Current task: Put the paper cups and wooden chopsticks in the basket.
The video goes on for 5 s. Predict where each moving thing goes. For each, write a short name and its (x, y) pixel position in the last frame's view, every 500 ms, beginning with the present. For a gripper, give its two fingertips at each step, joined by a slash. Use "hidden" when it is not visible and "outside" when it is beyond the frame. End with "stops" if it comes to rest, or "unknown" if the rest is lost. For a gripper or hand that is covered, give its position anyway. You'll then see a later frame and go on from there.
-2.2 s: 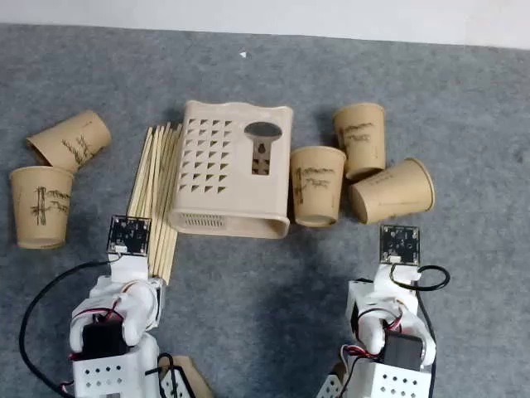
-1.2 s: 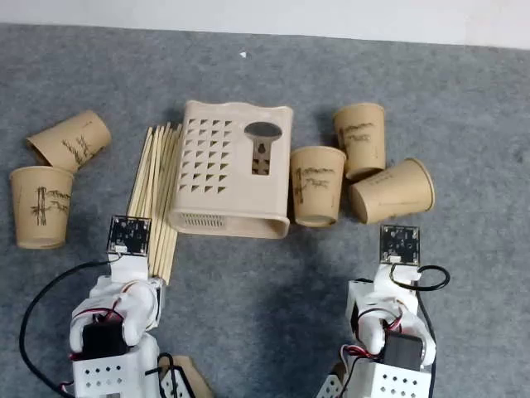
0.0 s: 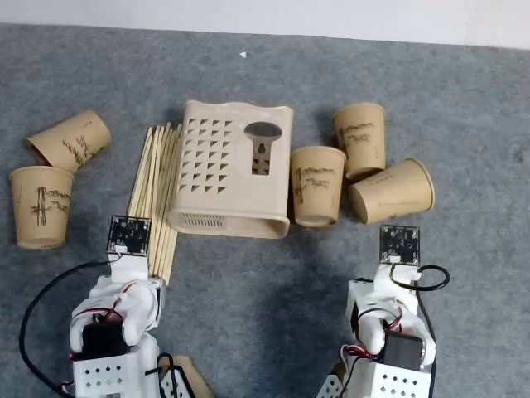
brown paper cup: (41, 206) (41, 206) (41, 206) (41, 206) (41, 208) (43, 228) (51, 265) (49, 289) (48, 296) (50, 283) (64, 217)
left gripper: (142, 289)/(149, 289) (112, 268)/(120, 269) (41, 236)/(52, 234) (9, 186)/(26, 182) (12, 186)/(26, 184) (16, 205)/(24, 203) (27, 243)/(38, 239) (29, 278)/(41, 277) (24, 292)/(34, 292) (29, 284)/(38, 285) (43, 222)/(52, 222)
right gripper: (373, 287)/(364, 286) (362, 253)/(354, 253) (362, 256)/(353, 258) (367, 257)/(359, 258) stops

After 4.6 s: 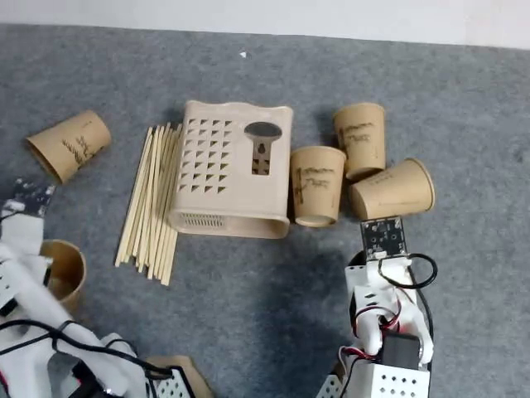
brown paper cup: (51, 277) (67, 202) (53, 210) stops
beige plastic basket: (233, 170) (233, 170) (233, 170) (233, 170) (233, 170) (233, 170) (233, 170) (230, 172) (228, 176) (229, 185) (242, 178)
left gripper: (31, 279)/(41, 279) (46, 207)/(55, 208) (31, 203)/(55, 202) (117, 182)/(136, 186) (204, 162)/(218, 170) (219, 161)/(232, 170) (219, 167)/(231, 174) (197, 183)/(209, 189) (185, 200)/(196, 206) (178, 218)/(190, 225) (161, 226)/(179, 230)
right gripper: (367, 257)/(359, 258) (367, 257)/(359, 258) (367, 257)/(359, 258) (372, 257)/(364, 258) (378, 258)/(369, 259) (378, 258)/(369, 259) (378, 258)/(369, 259) (378, 257)/(370, 258) stops

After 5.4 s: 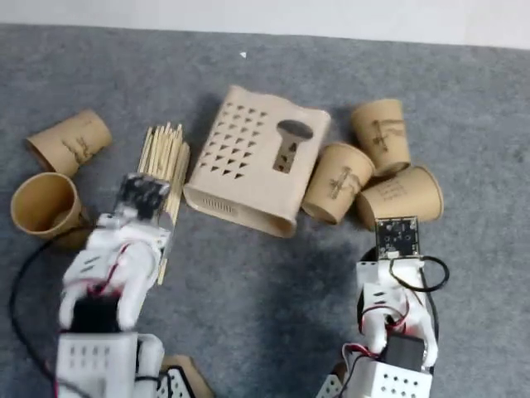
beige plastic basket: (258, 163) (258, 163) (258, 163) (249, 164) (205, 170) (168, 170) (158, 174) (159, 173) (158, 175) (157, 179) (157, 180)
bundle of wooden chopsticks: (154, 202) (156, 202) (157, 202) (157, 203) (154, 207) (145, 207) stops
left gripper: (142, 226)/(167, 227) (148, 210)/(181, 212) (154, 195)/(194, 196) (152, 199)/(194, 202) (143, 233)/(177, 242) (141, 252)/(161, 261) (101, 216)/(130, 219) (69, 149)/(97, 144) (94, 116)/(112, 117) (139, 125)/(160, 129) (96, 126)/(127, 123)

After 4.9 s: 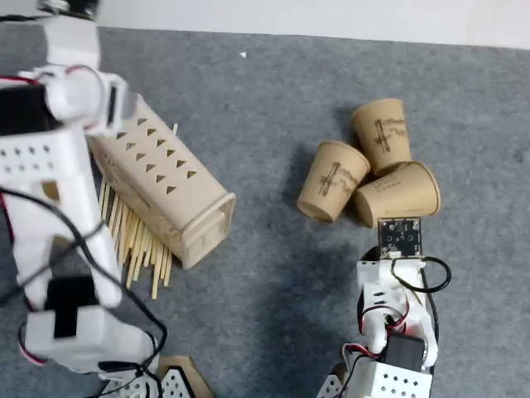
beige plastic basket: (157, 179) (156, 182) (192, 221) (229, 259) (236, 267) (236, 267) (240, 264) (245, 261) (250, 257) (255, 304) (254, 304)
left gripper: (99, 126)/(132, 123) (84, 124)/(104, 123) (127, 160)/(148, 166) (169, 195)/(193, 209) (155, 197)/(181, 209) (127, 190)/(154, 199) (113, 183)/(141, 190) (104, 175)/(131, 181) (94, 167)/(121, 172) (113, 159)/(143, 168) (160, 214)/(190, 235)
right gripper: (379, 253)/(371, 254) (379, 253)/(371, 254) (379, 253)/(371, 254) (379, 253)/(371, 254) (384, 243)/(366, 244) (390, 230)/(359, 232) (373, 242)/(342, 252) (349, 261)/(322, 280) (325, 280)/(302, 308) (325, 295)/(311, 322) (324, 296)/(311, 322)

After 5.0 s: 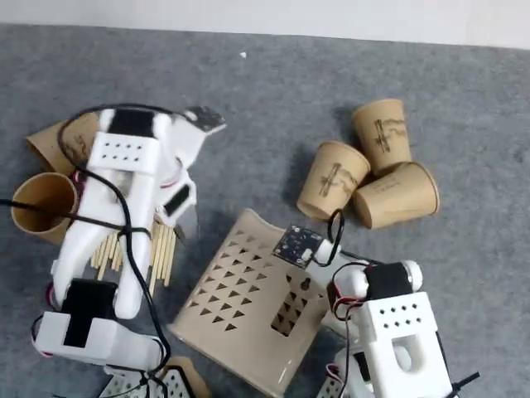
beige plastic basket: (254, 304) (249, 289) (245, 253) (243, 233) stops
brown paper cup: (332, 180) (332, 180) (316, 164) (271, 138) (238, 135) stops
left gripper: (160, 214)/(190, 235) (180, 221)/(203, 242) (186, 188)/(206, 203) (178, 158)/(193, 169) (161, 155)/(176, 165) (181, 164)/(196, 174) (195, 150)/(210, 160) (194, 139)/(210, 150) (193, 132)/(210, 144) stops
right gripper: (324, 296)/(311, 322) (324, 271)/(313, 290) (319, 215)/(306, 227) (321, 170)/(304, 175) (329, 181)/(312, 186) (322, 178)/(307, 185) (313, 171)/(295, 177) (303, 208)/(286, 218) (295, 240)/(279, 253) (289, 267)/(275, 281) (283, 294)/(272, 308)

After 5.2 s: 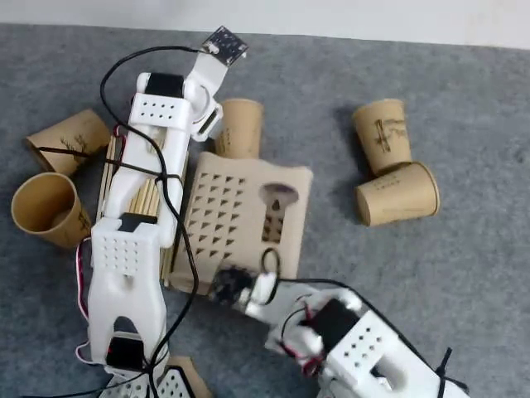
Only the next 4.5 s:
beige plastic basket: (242, 231) (251, 216) (260, 202) (264, 196) (264, 196) (265, 197) (265, 197) (270, 201) (310, 198) (319, 179)
brown paper cup: (238, 135) (236, 128) (234, 121) (232, 118) (234, 118) (236, 118) (235, 118) (236, 119) (241, 122) (241, 120)
brown paper cup: (398, 195) (398, 195) (398, 195) (398, 195) (398, 195) (398, 195) (398, 195) (398, 195) (416, 194) (423, 193)
left gripper: (193, 133)/(210, 144) (193, 135)/(210, 146) (193, 137)/(210, 148) (193, 137)/(209, 148) (204, 137)/(221, 148) (214, 137)/(230, 149) (193, 133)/(210, 144) (204, 138)/(220, 150) (218, 138)/(236, 149) (208, 131)/(225, 142)
right gripper: (281, 304)/(270, 319) (299, 279)/(284, 293) (317, 253)/(299, 267) (323, 258)/(304, 272) (332, 272)/(314, 286) (338, 261)/(320, 275) (313, 235)/(295, 248) (325, 240)/(308, 252) (358, 263)/(341, 273) (368, 280)/(351, 290)

